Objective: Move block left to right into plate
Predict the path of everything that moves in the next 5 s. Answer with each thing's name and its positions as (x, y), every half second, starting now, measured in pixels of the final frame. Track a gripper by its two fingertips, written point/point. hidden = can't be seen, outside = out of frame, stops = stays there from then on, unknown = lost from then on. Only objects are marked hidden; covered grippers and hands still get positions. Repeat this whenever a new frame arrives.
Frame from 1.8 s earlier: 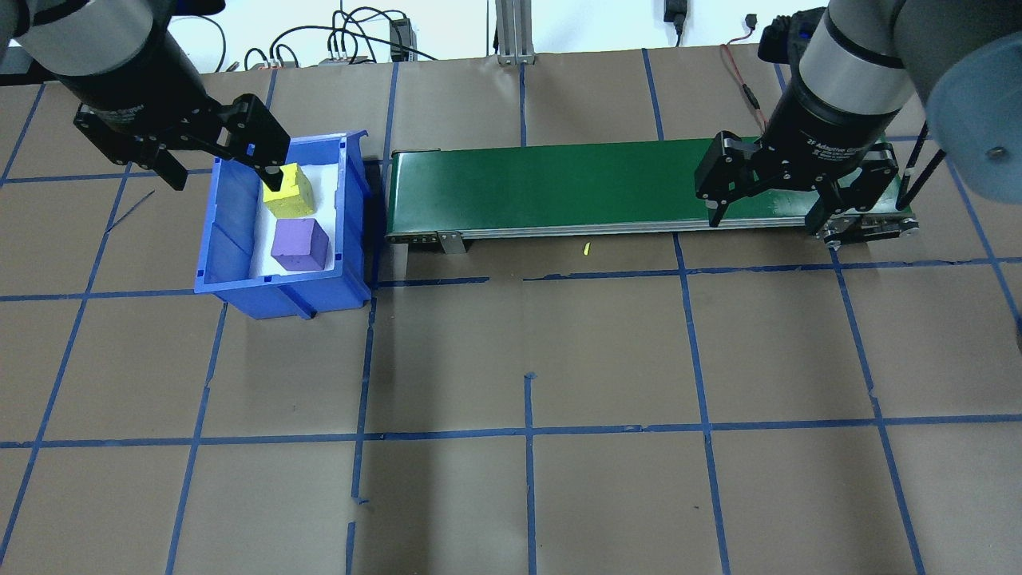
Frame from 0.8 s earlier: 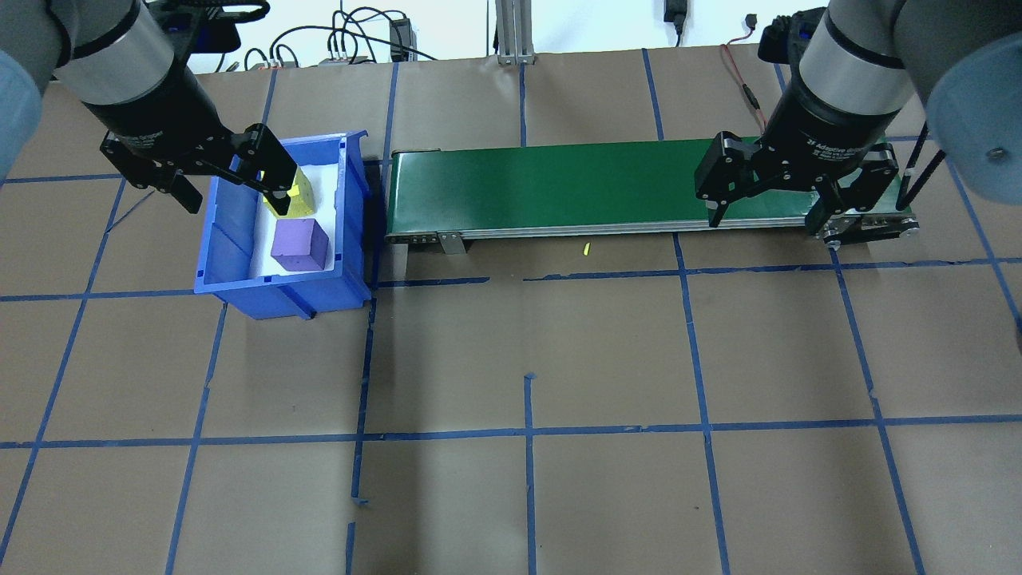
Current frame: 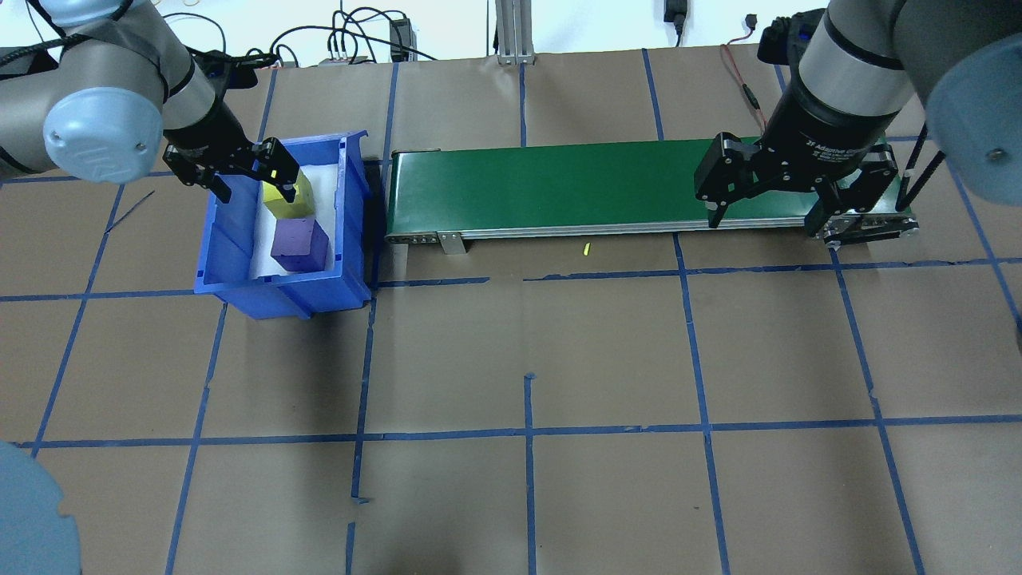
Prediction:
purple block: (299, 244) (299, 244) (299, 244) (286, 222) (288, 180) (359, 165) (409, 172) (434, 178) (453, 176) (473, 176) (495, 176)
robot's left gripper: (232, 197)/(291, 196) (253, 228)/(309, 223) (284, 244)/(307, 242) (283, 236)/(302, 234) (265, 180)/(289, 178) (346, 161)/(376, 159) (387, 171)/(440, 168) (392, 171)/(449, 169) (321, 134)/(381, 127) (261, 165)/(316, 153) (262, 186)/(305, 177)
robot's right gripper: (714, 220)/(804, 229) (714, 220)/(804, 229) (714, 220)/(804, 229) (714, 220)/(804, 229) (714, 220)/(804, 229) (714, 220)/(804, 229) (713, 220)/(803, 229) (676, 191)/(754, 203) (627, 163)/(689, 178) (600, 152)/(654, 177) (590, 152)/(640, 179)

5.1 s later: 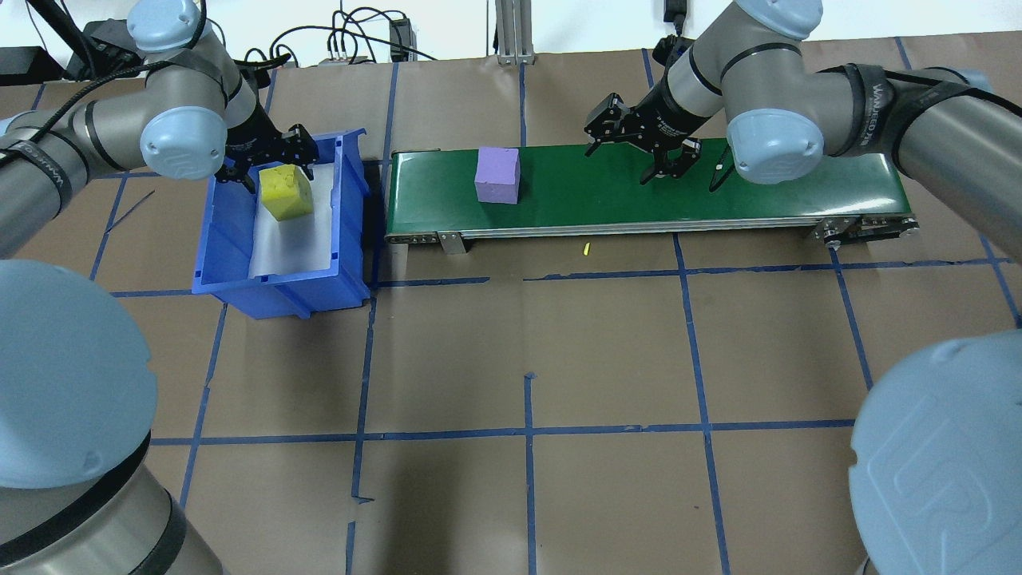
purple block: (498, 176) (517, 174) (539, 174) (559, 173) (577, 172) (597, 172) (616, 171) (638, 166) (715, 146) (893, 167) hidden
yellow block: (286, 192) (290, 187) (297, 158) (357, 161) (407, 169) (421, 180) (422, 184) (439, 183) (459, 182) (482, 181) (503, 180)
robot's left gripper: (266, 188)/(304, 179) (281, 190)/(298, 185) (289, 155)/(308, 151) (358, 148)/(379, 145) (395, 164)/(421, 162) (403, 176)/(439, 174) (392, 178)/(448, 174) (374, 155)/(436, 150) (295, 162)/(374, 158) (225, 194)/(316, 188) (187, 198)/(279, 193)
robot's right gripper: (589, 152)/(640, 179) (588, 155)/(639, 181) (588, 158)/(638, 184) (588, 159)/(638, 184) (588, 159)/(638, 185) (588, 159)/(638, 184) (589, 162)/(636, 184) (620, 177)/(639, 181) (674, 145)/(695, 143) (883, 186)/(902, 177) outside

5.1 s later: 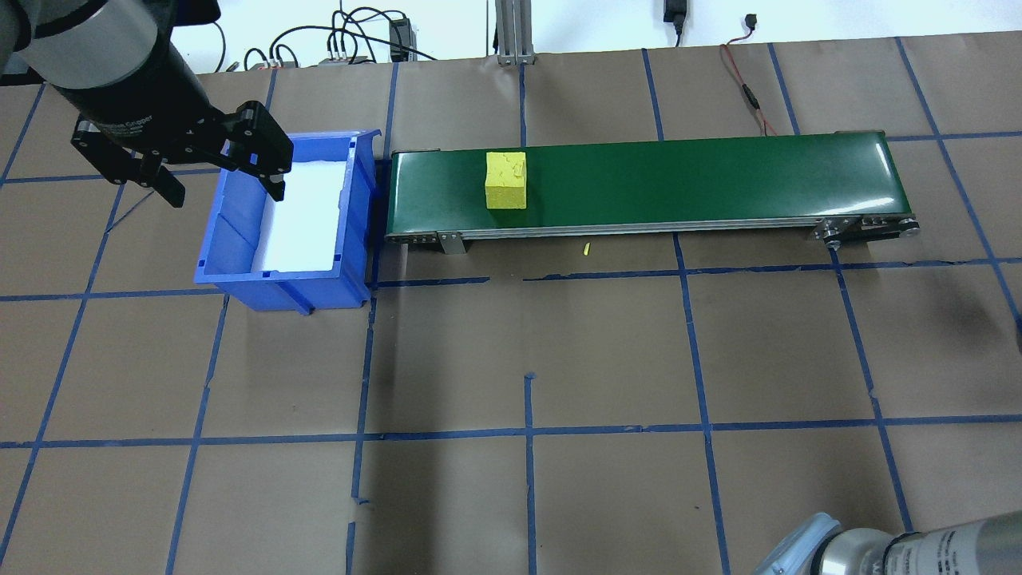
yellow block: (506, 180) (526, 179) (547, 179) (568, 177) (590, 177) (612, 175) (634, 174) (654, 174) (676, 176) (699, 176) (801, 173)
robot's left gripper: (186, 199)/(278, 193) (181, 199)/(275, 194) (181, 200)/(274, 194) (175, 200)/(268, 195) (171, 187)/(263, 186) (168, 182)/(260, 181) (173, 191)/(263, 188) stops
robot's right gripper: outside outside outside (950, 251)/(1011, 241) (777, 175)/(835, 184) (679, 152)/(732, 167) (655, 152)/(704, 171) (651, 154)/(700, 174) (652, 166)/(695, 183) (681, 191)/(697, 194) (787, 195)/(803, 190)

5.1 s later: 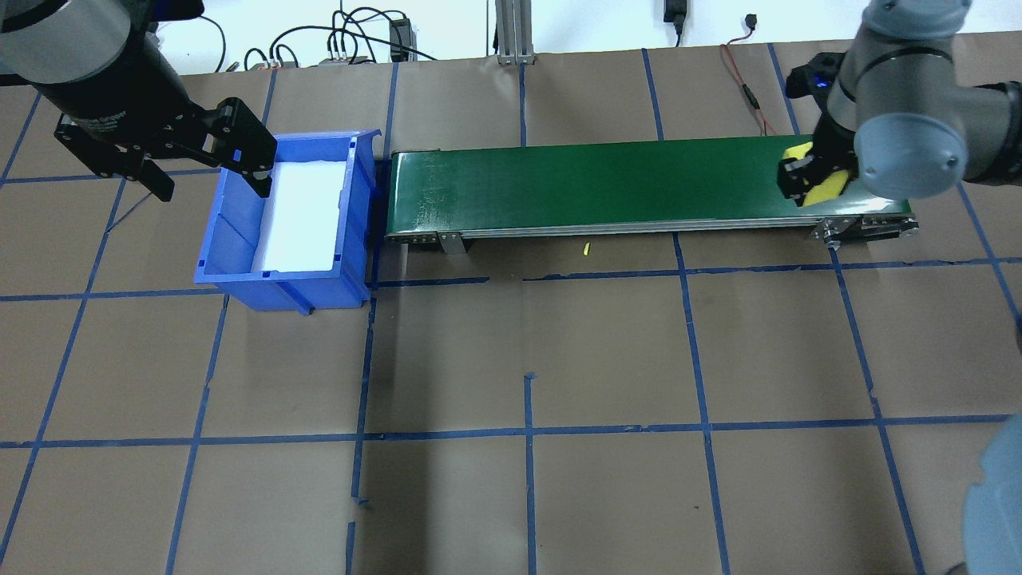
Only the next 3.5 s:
yellow block: (816, 172) (980, 266) hidden hidden hidden hidden hidden hidden
robot's right gripper: (811, 203)/(826, 199) (987, 299)/(1001, 295) outside outside outside outside outside (857, 207)/(935, 194)

